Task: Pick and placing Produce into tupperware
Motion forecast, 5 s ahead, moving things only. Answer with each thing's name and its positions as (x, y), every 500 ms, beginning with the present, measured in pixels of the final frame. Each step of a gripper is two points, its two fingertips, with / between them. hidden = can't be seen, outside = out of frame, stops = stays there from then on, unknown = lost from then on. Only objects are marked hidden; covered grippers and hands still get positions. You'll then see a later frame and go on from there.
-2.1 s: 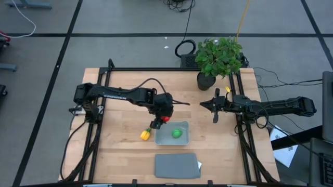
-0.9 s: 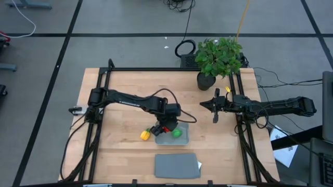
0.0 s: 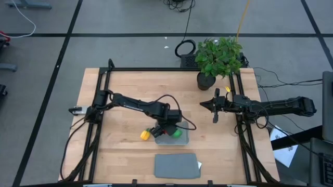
robot's left gripper: (172, 128)/(165, 133) (173, 129)/(166, 134) (173, 128)/(166, 133) (174, 126)/(166, 132) (174, 121)/(167, 128) (169, 120)/(165, 125) (164, 118)/(164, 118) (161, 109)/(161, 109) (151, 103)/(151, 103) (143, 107)/(143, 107) (137, 109)/(137, 109)

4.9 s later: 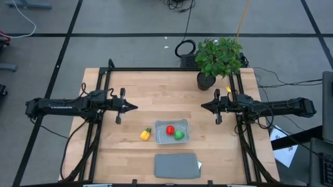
robot's left gripper: (138, 108)/(138, 108) (137, 110)/(137, 110) (137, 109)/(137, 110) (141, 116)/(141, 116) (144, 123)/(144, 123) (143, 124)/(143, 124) (141, 122)/(141, 122) (141, 133)/(142, 135) (141, 129)/(146, 139) stops

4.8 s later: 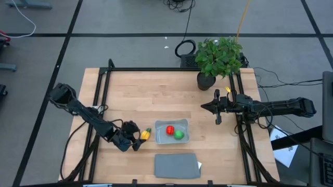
yellow toy pineapple: (146, 135) (146, 135) (146, 135) (146, 134) (146, 132) (146, 129) (144, 125) (138, 114) (137, 110) (153, 114) (168, 119)
robot's left gripper: (140, 131)/(147, 141) (142, 131)/(149, 140) (143, 130)/(150, 139) (143, 130)/(150, 139) (144, 131)/(148, 138) (145, 133)/(147, 138) (146, 124)/(147, 130) (140, 111)/(140, 118) (137, 105)/(138, 112) (152, 107)/(153, 114) (168, 115)/(169, 122)

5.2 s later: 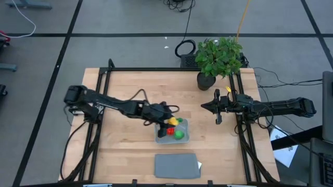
yellow toy pineapple: (174, 121) (175, 126) (177, 129) (178, 133) (177, 134) (177, 135) (177, 136) (174, 137) stops
robot's left gripper: (175, 119)/(175, 126) (177, 125)/(177, 132) (177, 126)/(176, 132) (177, 130)/(176, 137) (178, 131)/(176, 137) (178, 131)/(175, 139) (177, 133)/(175, 141) (178, 132)/(174, 142) (179, 129)/(175, 139) (173, 126)/(173, 127) (160, 113)/(160, 113)

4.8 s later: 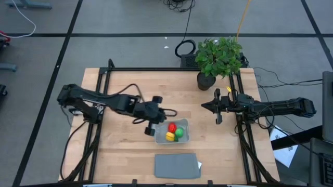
robot's left gripper: (167, 118)/(167, 119) (152, 104)/(152, 104) (144, 107)/(144, 107) (135, 105)/(135, 105) (131, 106)/(131, 106) (130, 110)/(130, 110) stops
robot's right gripper: (201, 105)/(201, 105) (205, 98)/(205, 98) (204, 101)/(204, 101) (206, 101)/(206, 101) stops

